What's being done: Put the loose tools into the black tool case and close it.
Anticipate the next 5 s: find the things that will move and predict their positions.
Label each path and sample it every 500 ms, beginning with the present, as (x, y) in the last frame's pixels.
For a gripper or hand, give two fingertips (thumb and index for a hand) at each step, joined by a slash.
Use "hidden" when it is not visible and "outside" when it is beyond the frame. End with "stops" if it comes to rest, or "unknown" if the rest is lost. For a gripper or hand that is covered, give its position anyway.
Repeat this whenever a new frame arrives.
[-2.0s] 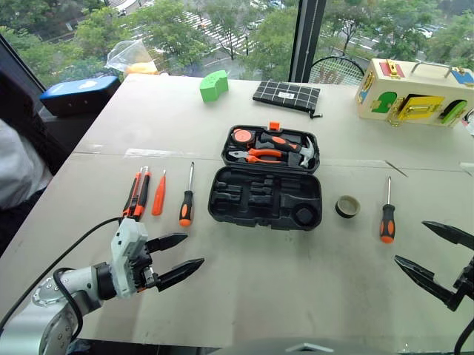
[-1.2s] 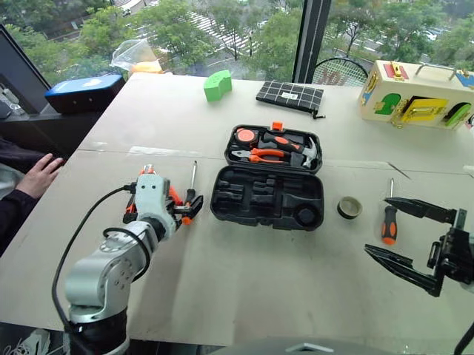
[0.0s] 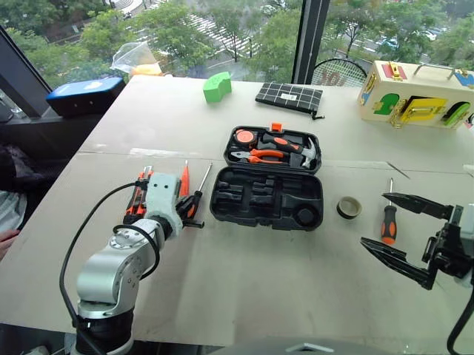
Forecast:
black and orange screwdriver: (196, 197) (194, 199) (194, 199) (194, 199) (191, 195) (261, 175) (259, 175) stops
left gripper: (190, 196)/(195, 196) (180, 158)/(184, 158) (180, 185)/(207, 186) (179, 207)/(207, 210) (184, 206)/(196, 206) (248, 175)/(252, 185) (249, 161)/(252, 172) (249, 147)/(252, 159) (254, 157)/(257, 169) (257, 184)/(259, 208) (260, 211)/(262, 248)
right gripper: (382, 195)/(361, 239) (381, 189)/(358, 233) (383, 192)/(359, 234) (383, 191)/(361, 234) (385, 192)/(363, 235) (392, 194)/(367, 234) (394, 199)/(365, 238) (396, 204)/(364, 242) (394, 204)/(366, 237) (391, 207)/(379, 223) (389, 210)/(392, 210)
human hand on the left: (10, 231)/(19, 231) (4, 237)/(13, 238) (3, 234)/(12, 236) (12, 223)/(20, 226) (11, 212)/(21, 214) (2, 214)/(9, 221) (9, 213)/(18, 217) (16, 211)/(27, 212) (28, 207)/(36, 203) outside outside

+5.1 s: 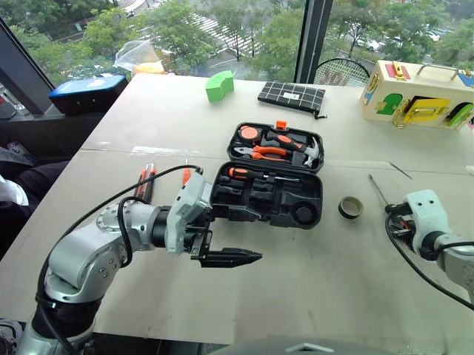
black and orange screwdriver: (391, 210) (341, 196) (274, 188) (279, 184) (282, 183) (283, 187) (282, 189) (282, 189) (282, 189) (284, 189) (289, 189)
small orange tester screwdriver: (186, 182) (183, 183) (180, 184) (180, 184) (180, 184) (180, 184) (180, 184) (180, 184) (180, 184) (182, 181) (198, 178)
left gripper: (261, 216)/(262, 256) (234, 208)/(244, 243) (203, 211)/(222, 243) (205, 212)/(223, 244) (203, 213)/(220, 244) (200, 209)/(217, 238) (204, 206)/(223, 234) (171, 211)/(195, 226) (144, 196)/(174, 194) (171, 178)/(192, 177) (196, 177)/(201, 177)
right gripper: (388, 210)/(395, 207) (341, 195)/(345, 196) (280, 186)/(280, 192) (282, 181)/(282, 188) (285, 180)/(283, 187) (287, 181)/(286, 187) (296, 163)/(293, 171) (281, 176)/(276, 187) (294, 167)/(280, 196) (307, 176)/(293, 218) (321, 191)/(308, 235)

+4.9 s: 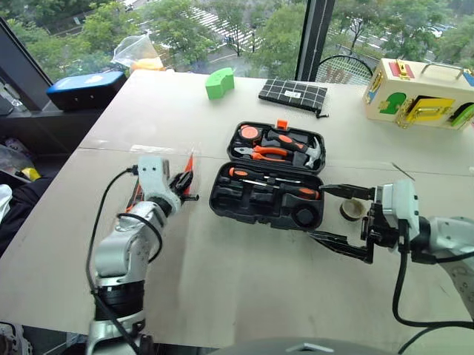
small orange tester screwdriver: (187, 174) (242, 193) (249, 185) stops
left gripper: (185, 172)/(193, 172) (237, 194)/(237, 198) (245, 185)/(244, 192) (246, 180)/(244, 186) (246, 175)/(244, 180) (246, 176)/(244, 180) (192, 175)/(206, 176) (139, 173)/(167, 172) (144, 179)/(159, 179) (156, 176)/(164, 176) (136, 184)/(161, 181)
right gripper: (318, 188)/(307, 233) (329, 201)/(312, 245) (333, 203)/(313, 245) (332, 201)/(311, 242) (331, 199)/(310, 240) (330, 197)/(309, 237) (323, 193)/(305, 234) (317, 189)/(301, 231) stops

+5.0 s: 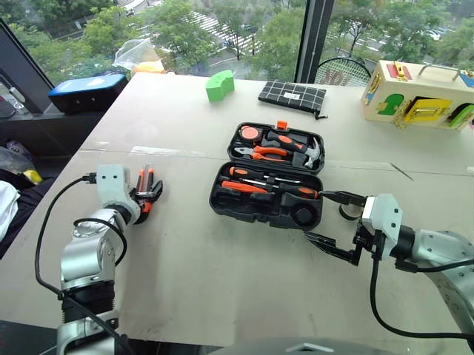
orange and black utility knife: (143, 195) (183, 177) (253, 186) (247, 202) (253, 203) (250, 208) stops
left gripper: (136, 184)/(161, 181) (186, 166)/(196, 169) (262, 180)/(264, 195) (254, 197)/(254, 214) (259, 197)/(258, 214) (260, 170)/(264, 195) (251, 191)/(251, 195) (254, 191)/(253, 195) (252, 190)/(254, 199) (251, 193)/(256, 211) (250, 197)/(259, 223)
right gripper: (318, 192)/(304, 233) (321, 197)/(307, 236) (330, 202)/(309, 238) (334, 206)/(311, 241) (336, 203)/(313, 238) (337, 205)/(314, 239) (332, 202)/(311, 237) (331, 201)/(310, 236) (328, 197)/(308, 231) (328, 195)/(309, 228) (327, 193)/(309, 226)

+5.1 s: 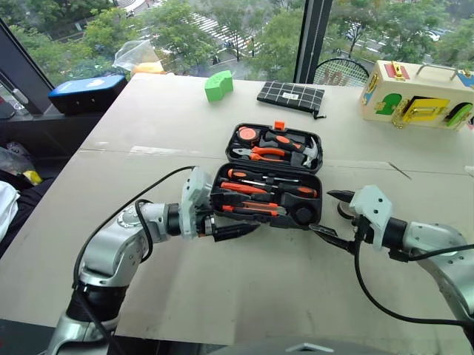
black tape roll: (349, 208) (342, 207) (334, 206) (310, 205) (307, 207) (306, 211) (302, 214) (302, 214) (302, 214) (302, 215) (304, 220)
left gripper: (250, 197)/(260, 226) (253, 213)/(263, 250) (252, 225)/(263, 268) (234, 217)/(243, 254) (223, 216)/(233, 248) (225, 213)/(236, 246) (214, 180)/(233, 197) (213, 153)/(229, 160) (225, 145)/(229, 151) (228, 142)/(228, 148) (227, 147)/(227, 152)
right gripper: (327, 192)/(309, 226) (330, 200)/(318, 220) (326, 208)/(322, 213) (303, 208)/(300, 214) (300, 207)/(294, 224) (303, 201)/(291, 237) (301, 170)/(285, 202) (304, 151)/(291, 169) (312, 151)/(307, 158) (316, 155)/(314, 159) (310, 160)/(309, 164)

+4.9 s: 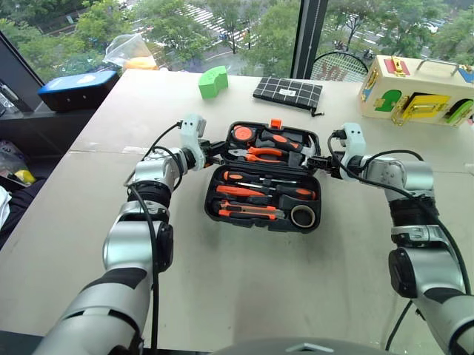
black tool case: (265, 179) (264, 193) (278, 169) (280, 199) (281, 229) (262, 251) (268, 250) (268, 250) (270, 249) (270, 226) (271, 197)
black and orange screwdriver: (253, 178) (250, 196) (262, 184) (262, 197) (264, 219) hidden hidden hidden hidden hidden hidden
black and orange screwdriver: (284, 191) (284, 207) (297, 193) (295, 214) (295, 246) hidden hidden hidden hidden hidden hidden
small orange tester screwdriver: (242, 192) (240, 212) (253, 200) (250, 210) (247, 230) hidden hidden hidden hidden hidden hidden
orange and black utility knife: (250, 211) (250, 233) (264, 219) (256, 232) (248, 255) hidden hidden hidden hidden hidden hidden
black tape roll: (303, 217) (307, 234) (321, 217) (312, 245) (304, 285) hidden hidden hidden hidden hidden hidden
left gripper: (228, 144)/(228, 149) (220, 159)/(221, 163) (224, 150)/(224, 155) (213, 167)/(215, 174) (189, 187)/(193, 200) (186, 199)/(187, 201) (193, 229)/(193, 231) (194, 253)/(194, 255) (196, 255)/(196, 257) (214, 236)/(214, 239) (235, 209)/(235, 212)
right gripper: (309, 159)/(307, 163) (315, 166)/(314, 169) (332, 149)/(330, 153) (340, 189)/(338, 194) (348, 229)/(347, 233) (329, 259)/(324, 304) (314, 329)/(315, 335) (282, 311)/(283, 319) (293, 309)/(293, 317) (303, 270)/(303, 276) (316, 220)/(315, 225)

